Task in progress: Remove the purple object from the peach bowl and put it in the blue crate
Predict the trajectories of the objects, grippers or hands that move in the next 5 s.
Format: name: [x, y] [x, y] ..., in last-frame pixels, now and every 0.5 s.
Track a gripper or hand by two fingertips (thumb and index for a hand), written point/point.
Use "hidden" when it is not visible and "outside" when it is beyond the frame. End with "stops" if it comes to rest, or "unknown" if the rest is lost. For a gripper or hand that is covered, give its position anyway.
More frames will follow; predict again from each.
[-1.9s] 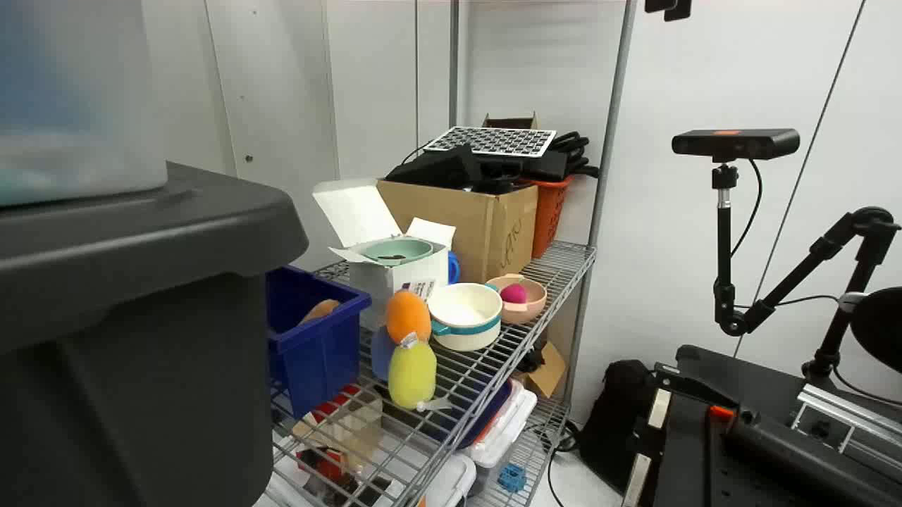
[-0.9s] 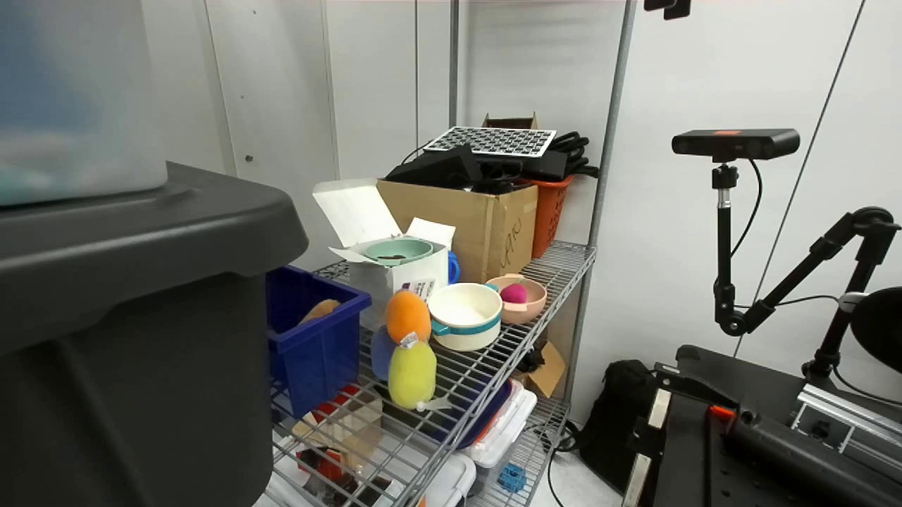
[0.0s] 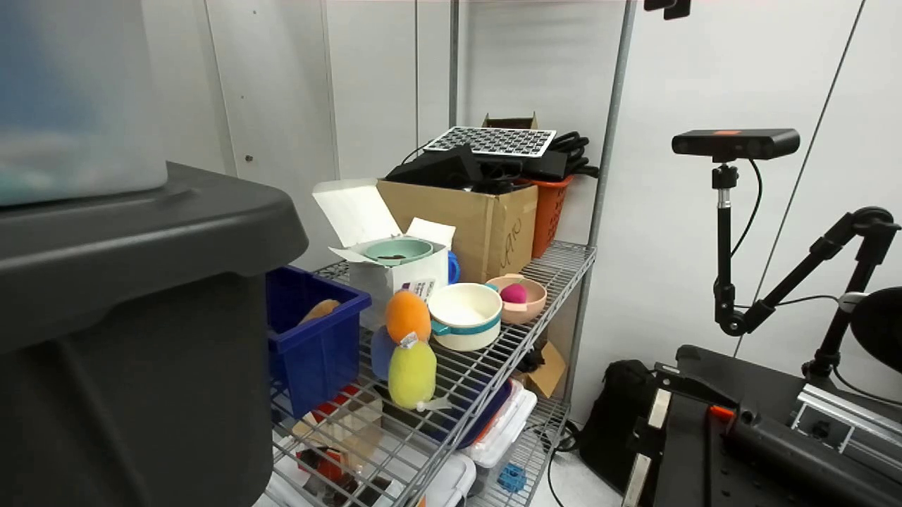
human hand: outside outside outside outside outside outside outside [878, 351]/[867, 357] [869, 348]/[855, 355] [861, 350]/[844, 361] [859, 354]/[839, 366]
gripper: [678, 17]/[661, 7] [678, 17]/[661, 7] [678, 17]/[661, 7] [678, 17]/[661, 7] [678, 17]/[661, 7] [678, 17]/[661, 8] [611, 66]/[580, 68] [538, 166]/[503, 181] [528, 199]/[494, 216] [537, 218]/[504, 237] [538, 235]/[507, 254]

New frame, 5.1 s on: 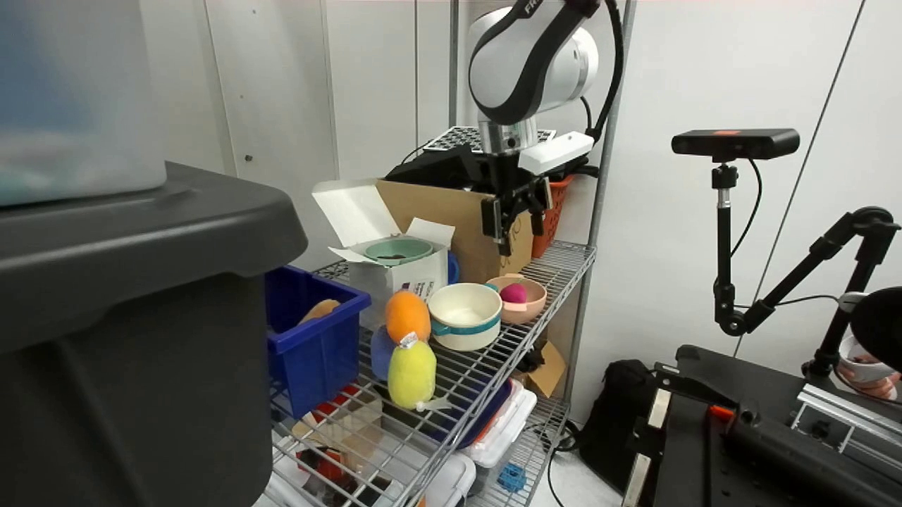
purple plush toy: [514, 296] [514, 296] [514, 296] [514, 296] [516, 296] [520, 294] [515, 292] [492, 263] [477, 238] [452, 227] [414, 233]
human hand: [858, 355]/[839, 366] [860, 365]/[839, 373] [859, 370]/[841, 378] [859, 377]/[842, 383] [860, 379]/[843, 386] [858, 378]/[841, 385] [864, 363]/[846, 375] [875, 354]/[862, 362] [882, 353]/[871, 361] [883, 355]/[871, 363] [879, 359]/[864, 367]
gripper: [538, 236]/[507, 255] [537, 245]/[507, 265] [539, 259]/[509, 279] [537, 273]/[507, 295] [535, 282]/[505, 304] [528, 293]/[512, 305] [518, 294]/[513, 298] [493, 264]/[487, 267] [478, 235]/[472, 238] [459, 227]/[452, 230] [419, 231]/[412, 234]

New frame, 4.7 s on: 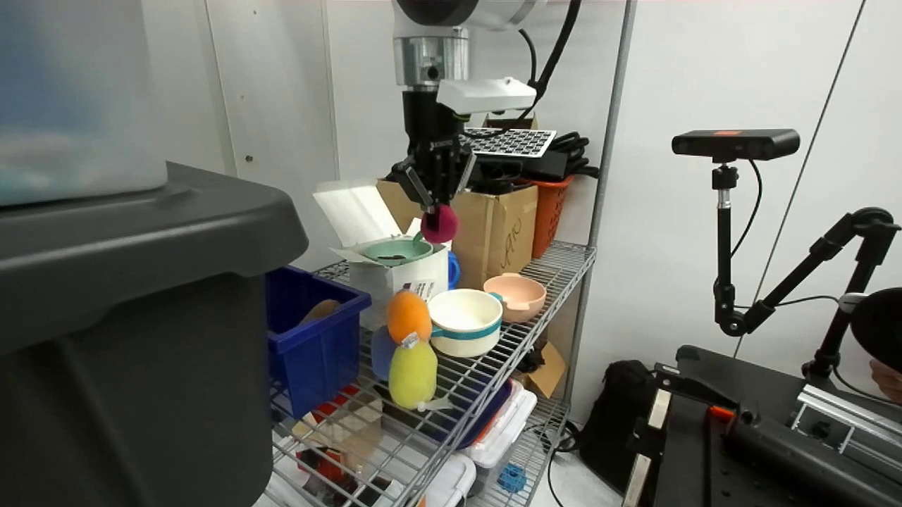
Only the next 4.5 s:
purple plush toy: [438, 224] [393, 240] [347, 256] [329, 263] [316, 272] [272, 318] hidden hidden hidden hidden
human hand: [882, 356]/[870, 363] [876, 361]/[858, 370] [870, 365]/[847, 376] [864, 359]/[839, 371] [864, 353]/[847, 359] [868, 345]/[855, 349] outside outside outside outside
gripper: [442, 225]/[434, 228] [396, 237]/[389, 240] [350, 255]/[341, 259] [334, 262]/[325, 265] [334, 231]/[292, 244] [342, 199]/[276, 211] [416, 171]/[364, 178] [521, 153]/[489, 156] [645, 93]/[646, 78] [745, 65]/[785, 36]

